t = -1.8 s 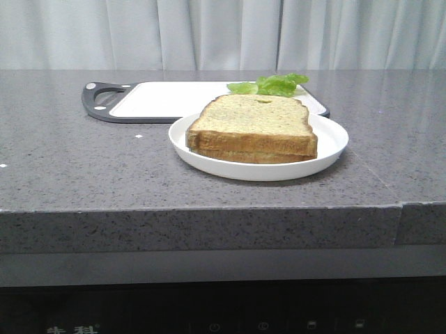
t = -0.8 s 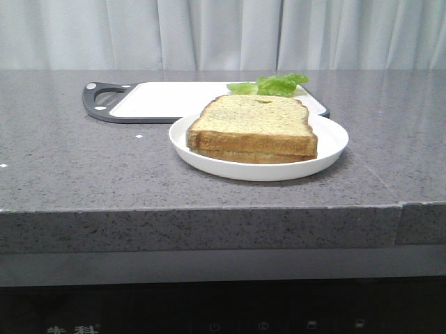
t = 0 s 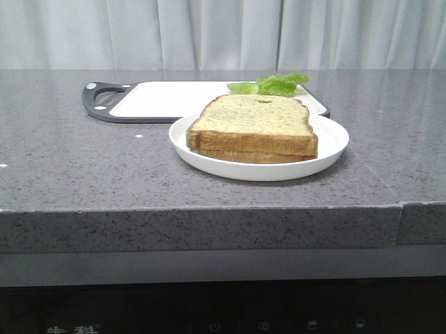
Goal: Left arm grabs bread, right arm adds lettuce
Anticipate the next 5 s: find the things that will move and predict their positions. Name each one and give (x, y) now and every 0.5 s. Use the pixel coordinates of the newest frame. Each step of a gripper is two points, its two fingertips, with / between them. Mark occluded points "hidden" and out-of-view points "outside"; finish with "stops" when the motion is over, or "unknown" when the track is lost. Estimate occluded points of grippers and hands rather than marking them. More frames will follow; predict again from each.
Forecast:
thick slice of bread: (253, 124) (253, 124) (253, 124) (253, 124) (253, 124) (253, 124) (255, 125) (257, 124) (256, 117) (202, 41) (58, 29)
left gripper: outside outside outside outside (63, 42)/(138, 12) (192, 113)/(261, 102) (202, 115)/(252, 113) (214, 115)/(237, 112) (215, 100)/(234, 98) (166, 6)/(185, 6) outside

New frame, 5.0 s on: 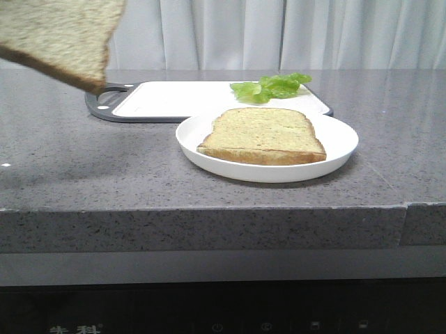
thick slice of bread: (56, 29) (20, 46) (5, 53) (4, 52) (6, 51) (9, 50) (9, 50) (9, 50) (9, 50) (21, 45) (100, 26)
green lettuce leaf: (270, 87) (270, 87) (270, 87) (271, 87) (274, 79) (274, 40) (270, 60) (265, 94) (261, 121) stops
right gripper: outside (296, 48)/(343, 31) (281, 73)/(322, 58) (281, 86)/(299, 80) (288, 72)/(295, 71) (296, 33)/(303, 34) (293, 34)/(311, 31) (288, 45)/(319, 35) (284, 53)/(325, 39) outside outside

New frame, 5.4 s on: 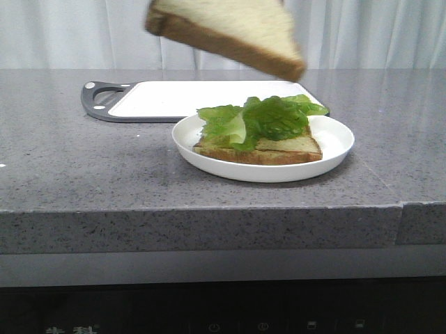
thick slice of bread: (226, 29) (267, 90) (265, 98) stops
left gripper: outside (219, 72)/(238, 66) (210, 90)/(243, 76) outside outside outside outside outside outside outside outside

